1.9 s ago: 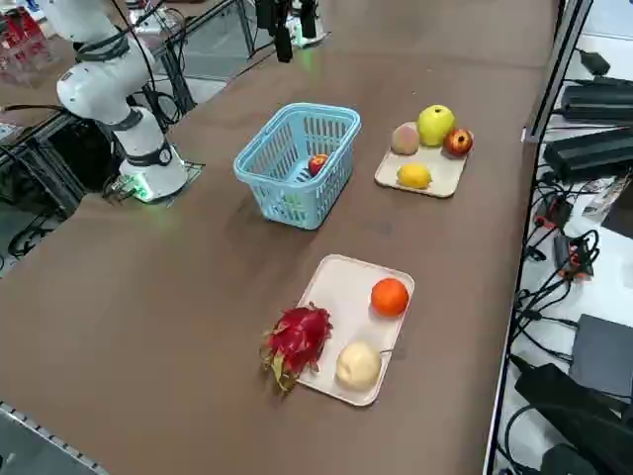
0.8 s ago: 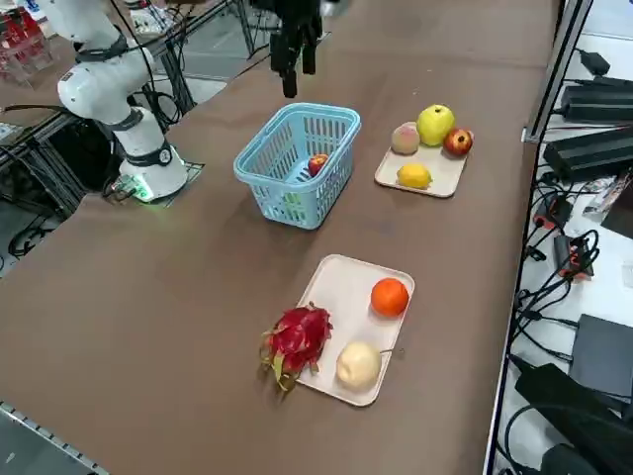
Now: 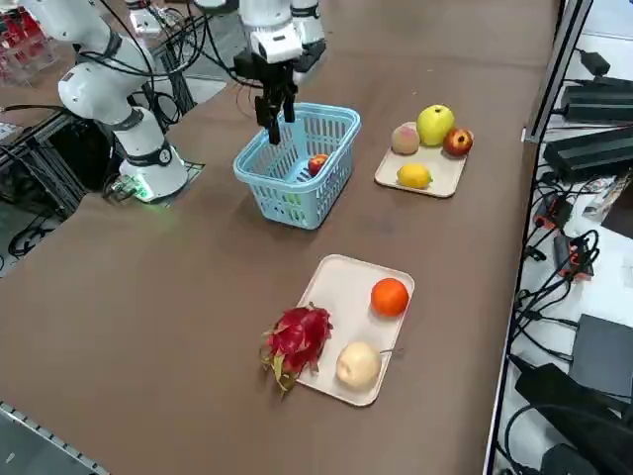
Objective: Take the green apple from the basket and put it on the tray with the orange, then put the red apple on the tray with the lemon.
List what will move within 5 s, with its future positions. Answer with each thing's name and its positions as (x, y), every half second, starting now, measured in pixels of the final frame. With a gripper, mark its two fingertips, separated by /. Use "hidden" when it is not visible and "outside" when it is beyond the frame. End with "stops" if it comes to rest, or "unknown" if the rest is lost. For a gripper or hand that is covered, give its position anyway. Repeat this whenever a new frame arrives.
green apple: (295, 200) (295, 200) (295, 200) (295, 200) (295, 200) (295, 200) (295, 200) (295, 197) (296, 191) (299, 186) (309, 184)
gripper: (275, 143)/(291, 122) (277, 169)/(291, 148) (285, 184)/(297, 163) (293, 193)/(303, 172) (292, 200)/(302, 179) (291, 203)/(301, 182) (293, 206)/(302, 185) (293, 209)/(302, 189) (295, 207)/(302, 192) (288, 188)/(296, 174) (279, 149)/(290, 137)

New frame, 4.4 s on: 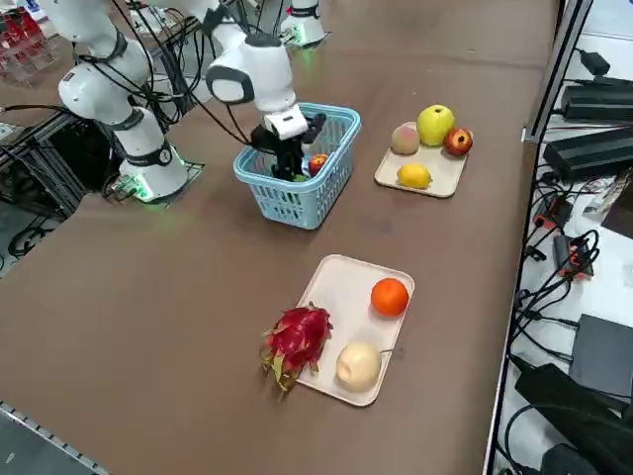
green apple: (297, 187) (307, 184) (316, 182) (326, 179) (331, 220) (336, 261) (338, 281) stops
gripper: (291, 197)/(299, 183) (279, 157)/(289, 144) (288, 137)/(302, 125) (315, 185)/(331, 170) (326, 256)/(340, 238) (330, 286)/(342, 268) (329, 289)/(347, 263) (322, 234)/(341, 208) (313, 148)/(334, 129) (300, 131)/(321, 116) (298, 142)/(320, 127)

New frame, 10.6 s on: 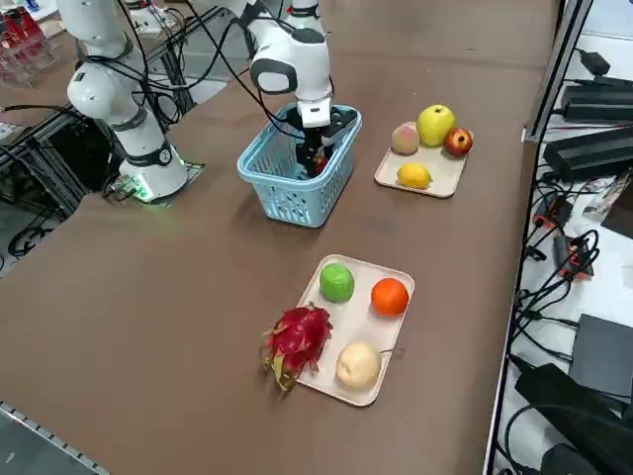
red apple: (318, 166) (309, 161) (300, 155) (301, 119) (316, 91) (371, 85) (397, 109) (423, 133) (418, 143) (415, 152) (416, 154)
gripper: (311, 176)/(328, 161) (303, 173)/(321, 160) (292, 161)/(310, 149) (283, 123)/(305, 112) (301, 91)/(325, 78) (359, 90)/(383, 76) (409, 115)/(433, 99) (415, 139)/(438, 125) (406, 153)/(428, 141) (405, 158)/(428, 145) (410, 154)/(436, 140)

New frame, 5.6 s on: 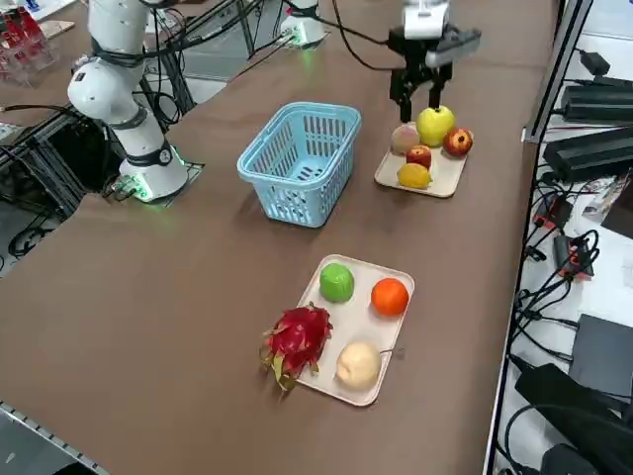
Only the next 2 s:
gripper: (404, 121)/(433, 108) (365, 106)/(394, 91) (325, 93)/(350, 74) (287, 88)/(307, 65) (281, 64)/(298, 41)

